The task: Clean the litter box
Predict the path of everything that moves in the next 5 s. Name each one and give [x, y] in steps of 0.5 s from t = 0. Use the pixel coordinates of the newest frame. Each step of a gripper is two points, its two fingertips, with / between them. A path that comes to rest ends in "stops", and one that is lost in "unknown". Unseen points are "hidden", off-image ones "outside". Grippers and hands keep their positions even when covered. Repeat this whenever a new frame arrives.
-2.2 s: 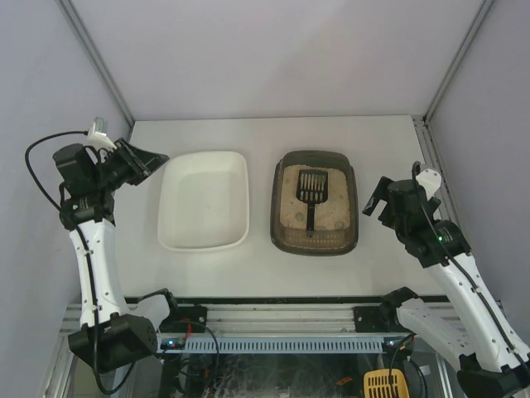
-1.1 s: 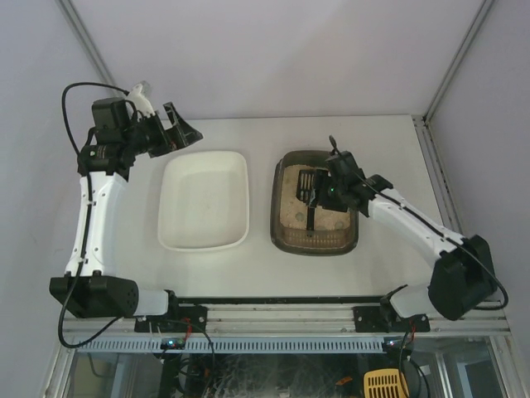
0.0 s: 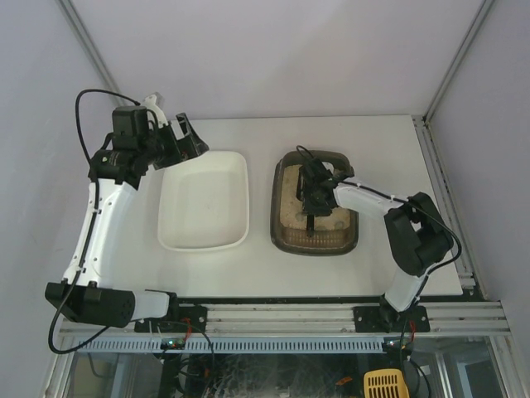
robot's left gripper: [180, 156]/[207, 147] [183, 157]/[210, 151] [246, 158]/[266, 159] [276, 168]/[293, 172] [277, 174]/[293, 178] [292, 176]/[308, 181] [297, 183]/[308, 186] [305, 182]/[305, 182] [307, 180]/[307, 180] stops
robot's right gripper: [306, 214]/[315, 215] [310, 212]/[315, 212] [311, 204]/[316, 204] [311, 209]/[316, 208] [310, 217]/[315, 217] [303, 221]/[308, 221] [304, 220]/[309, 220] [304, 215]/[317, 215] [309, 216]/[317, 218] [304, 212]/[306, 213] [310, 213]/[316, 214]

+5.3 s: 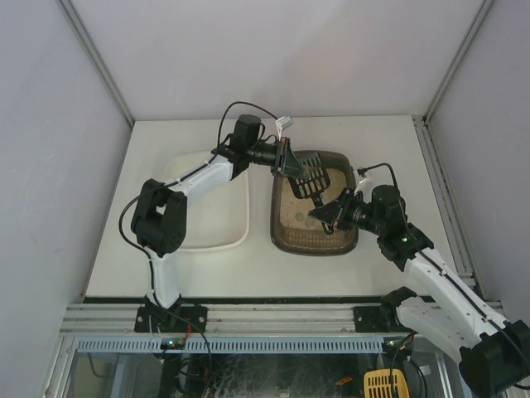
black slotted litter scoop: [311, 187] [323, 193] [331, 196] [325, 194] [318, 190] [312, 188] [314, 193] [319, 198] [325, 202] [330, 203] [330, 200]
grey-green litter clump: hidden [301, 192] [301, 192] [300, 192] [299, 191] [298, 190] [301, 192] [306, 192] [312, 192] [318, 192] [326, 187]
robot's left gripper: [308, 178]/[309, 177] [292, 176]/[308, 172] [259, 159]/[280, 146] [254, 184]/[273, 166] [253, 183]/[272, 165] [251, 179]/[270, 161] [240, 172]/[259, 153] [211, 153]/[236, 141] [160, 155]/[188, 146] [157, 166]/[186, 156] [159, 168]/[188, 159]
robot's right gripper: [312, 213]/[312, 213] [318, 219]/[319, 219] [330, 216]/[332, 217] [321, 215]/[323, 215] [316, 215]/[318, 215] [305, 208]/[306, 208] [309, 217]/[311, 218] [312, 225]/[313, 226] [323, 222]/[323, 223] [323, 227]/[323, 228] [324, 222]/[325, 223]

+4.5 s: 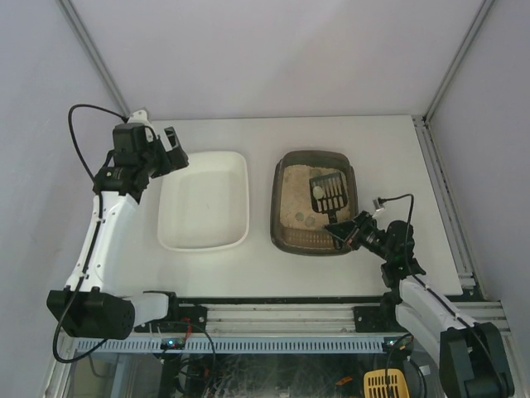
black slotted litter scoop: [330, 203] [330, 200] [318, 199] [284, 192] [239, 198] [218, 220] [266, 194] [338, 199] [336, 199] [327, 192] [315, 189]
grey-green litter clump: [318, 192] [326, 188] [310, 198] [276, 199] [238, 198] hidden [235, 236] stops
grey-green litter clump: hidden hidden hidden hidden hidden [317, 196] [317, 196] [317, 196] [317, 195] [310, 191] [300, 187]
robot's left gripper: [157, 166]/[186, 156] [159, 168]/[188, 159] [158, 167]/[187, 159] [128, 172]/[154, 159] [114, 177]/[138, 159] [113, 178]/[137, 160] [162, 166]/[187, 155] [248, 173]/[267, 162] [266, 189]/[285, 176] [245, 182]/[264, 168] [237, 185]/[256, 172]
robot's right gripper: [323, 227]/[324, 228] [324, 223]/[325, 223] [315, 226]/[315, 226] [292, 214]/[293, 215] [241, 223]/[243, 223] [238, 231]/[239, 229] [292, 204]/[294, 203] [335, 223]/[337, 223] [333, 225]/[335, 225] [322, 215]/[324, 215] [307, 212]/[308, 212]

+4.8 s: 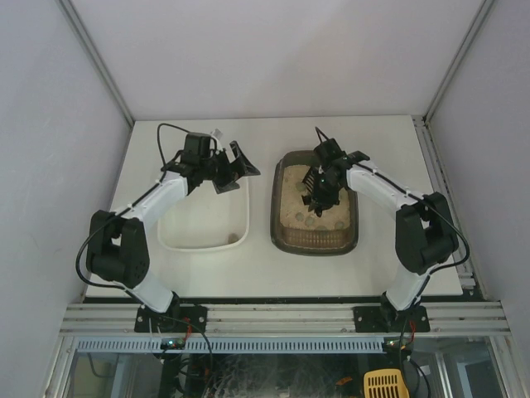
black slotted litter scoop: [316, 188] [314, 192] [322, 200] [331, 203] [333, 200] [333, 198] [321, 196] [289, 181] [239, 191] [229, 198] [280, 195]
grey-green litter clump: [301, 187] [301, 188] [309, 192] [320, 192] [324, 190] [323, 188] [315, 191] [281, 184] hidden [176, 197] [177, 199]
robot's left gripper: [240, 186]/[259, 173] [236, 183]/[254, 170] [235, 181]/[254, 171] [227, 181]/[248, 173] [226, 181]/[247, 174] [226, 181]/[247, 174] [226, 181]/[247, 174] [176, 158]/[202, 151] [112, 167]/[139, 151] [118, 168]/[145, 153] [187, 150]/[211, 142]
robot's right gripper: [311, 211]/[313, 212] [311, 216]/[312, 216] [317, 228]/[318, 229] [322, 230]/[323, 230] [325, 227]/[326, 228] [318, 224]/[318, 225] [312, 219]/[312, 220] [288, 210]/[289, 210] [236, 210]/[238, 210] [245, 218]/[247, 217] [318, 202]/[320, 201]

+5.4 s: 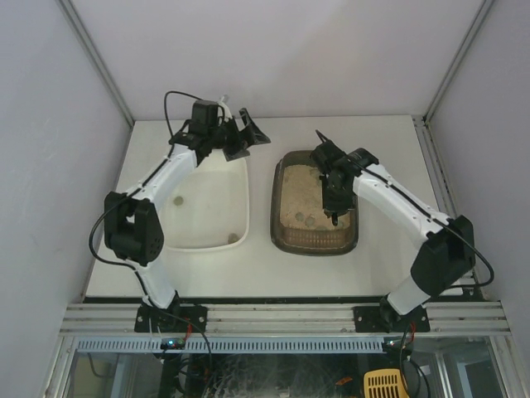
black slotted litter scoop: [335, 192] [331, 186] [327, 182] [324, 186] [321, 190] [321, 196] [321, 201] [320, 200] [316, 198] [310, 194] [296, 186]
grey-green litter clump: [321, 182] hidden hidden hidden [312, 183] [312, 186] [311, 186] [311, 190] [309, 194] [304, 193] [287, 185]
robot's left gripper: [250, 152]/[269, 140] [246, 156]/[262, 141] [200, 152]/[216, 138] [200, 167]/[217, 153] [199, 168]/[217, 154] [199, 170]/[217, 157] [200, 176]/[218, 163] stops
robot's right gripper: [332, 216]/[334, 216] [335, 212]/[337, 212] [329, 208]/[331, 208] [317, 206]/[319, 207] [312, 213]/[314, 214] [314, 226]/[315, 226] [308, 225]/[309, 226] [308, 229]/[308, 230] [301, 225]/[301, 226] [292, 224]/[293, 224] [286, 225]/[286, 226]

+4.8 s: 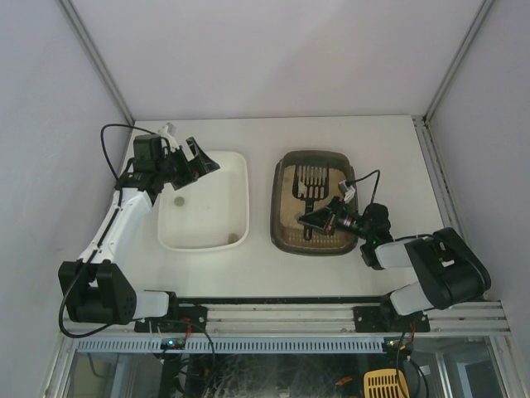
black slotted litter scoop: [311, 192] [272, 175] [216, 195] [263, 188] [316, 196] [326, 196] [322, 193] [317, 189] [313, 189] [315, 198] [320, 202]
grey-green litter clump: [301, 189] [263, 177] [202, 219] [202, 208] stops
grey-green litter clump: hidden hidden [313, 172] hidden [313, 172] [315, 174] [313, 175] [310, 176] [308, 178] [307, 185] [312, 188]
robot's left gripper: [198, 178]/[218, 166] [171, 184]/[186, 165] [152, 187]/[165, 166] [162, 177]/[178, 160] [260, 131]/[273, 125] [300, 149]/[308, 138] [297, 152]/[305, 142] [296, 153]/[304, 145] [294, 154]/[301, 146] [292, 157]/[300, 150] [278, 170]/[292, 165]
robot's right gripper: [296, 219]/[297, 219] [267, 213]/[268, 213] [225, 216]/[226, 215] [264, 211]/[266, 211] [313, 223]/[315, 223] [315, 216]/[317, 217] [315, 210]/[317, 211] [306, 204]/[307, 205] [295, 206]/[296, 207] [301, 219]/[302, 220] [306, 231]/[307, 231]

